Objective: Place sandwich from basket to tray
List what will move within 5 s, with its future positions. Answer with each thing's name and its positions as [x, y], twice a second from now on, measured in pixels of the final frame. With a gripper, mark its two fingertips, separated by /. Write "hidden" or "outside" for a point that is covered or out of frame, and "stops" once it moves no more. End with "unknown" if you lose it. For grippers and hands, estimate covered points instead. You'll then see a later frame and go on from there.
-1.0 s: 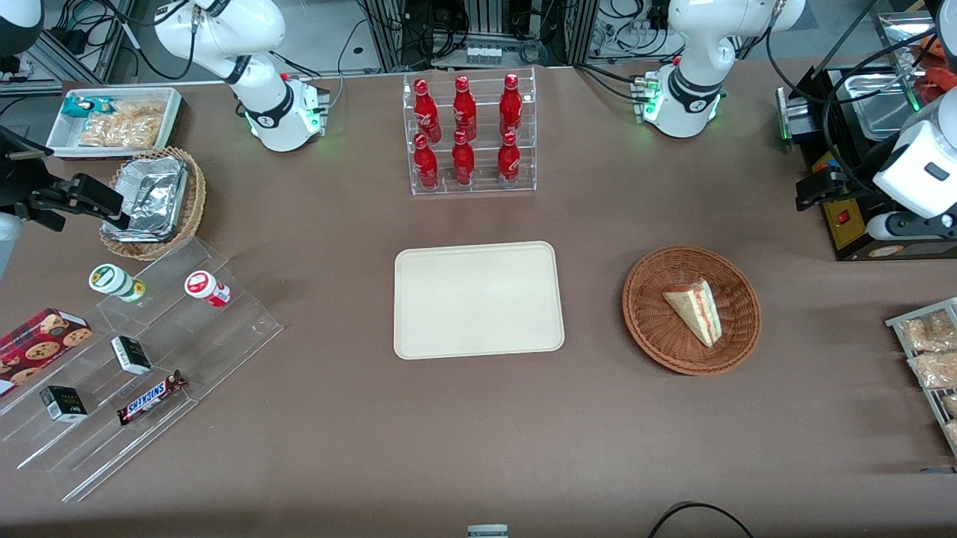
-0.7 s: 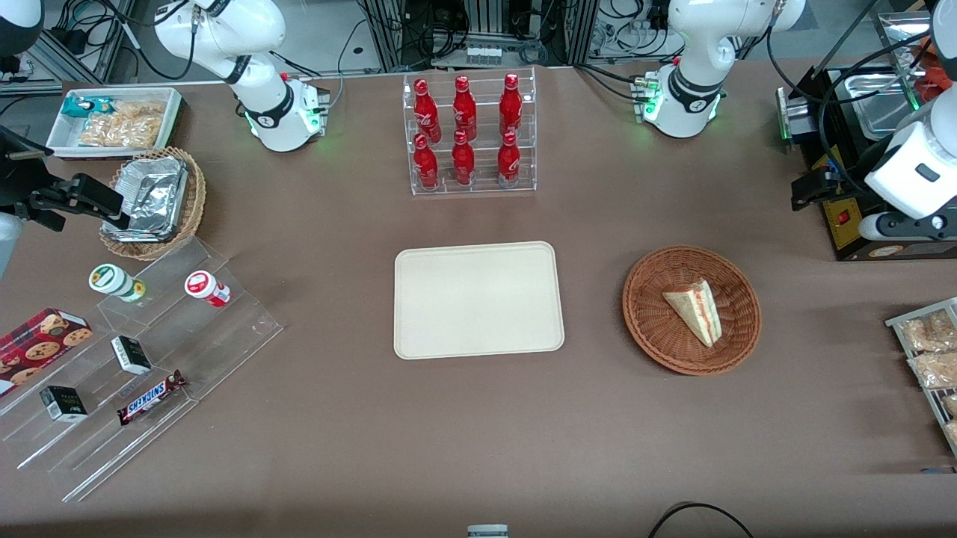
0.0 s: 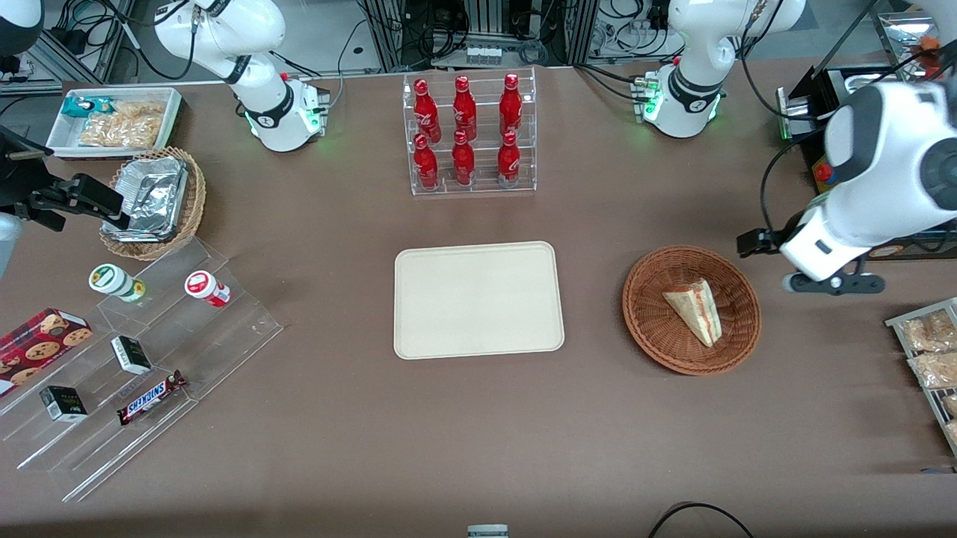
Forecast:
wrapped triangular sandwich: [695, 311] [695, 311] [695, 311] [696, 312] [697, 314] [695, 313] [633, 312] [567, 314] [507, 306] [498, 304] [489, 302]
gripper: [745, 252]/[796, 253] [708, 275]/[752, 266] [690, 296]/[724, 275] [683, 306]/[713, 283] [684, 308]/[702, 291] [689, 302]/[698, 296] [633, 298]/[641, 296] [558, 292]/[564, 291] [502, 288]/[508, 287] [482, 284]/[488, 282] [470, 286]/[492, 281]

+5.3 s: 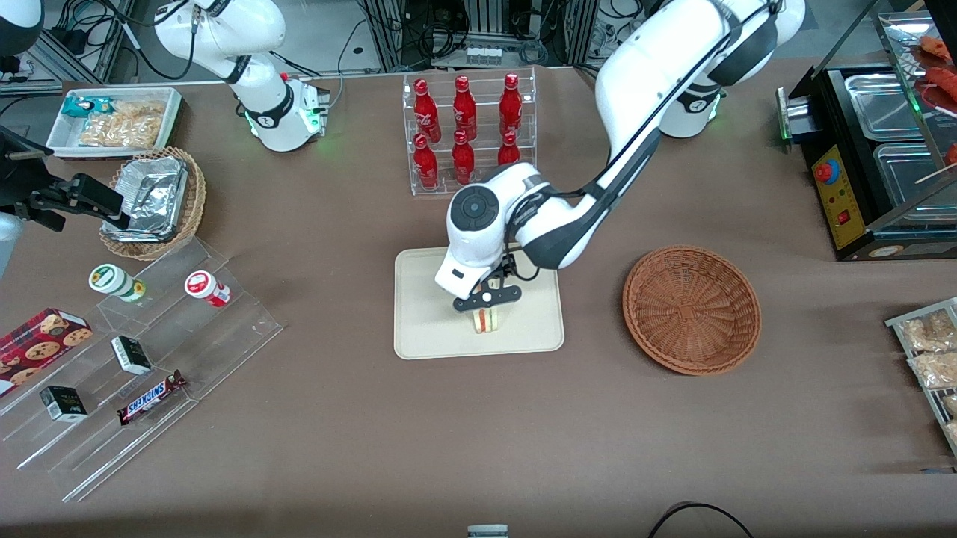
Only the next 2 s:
gripper: [460, 289]/[499, 280] [506, 293]/[549, 278] [585, 291]/[631, 278] [675, 263]/[726, 256] [721, 236]/[778, 230]

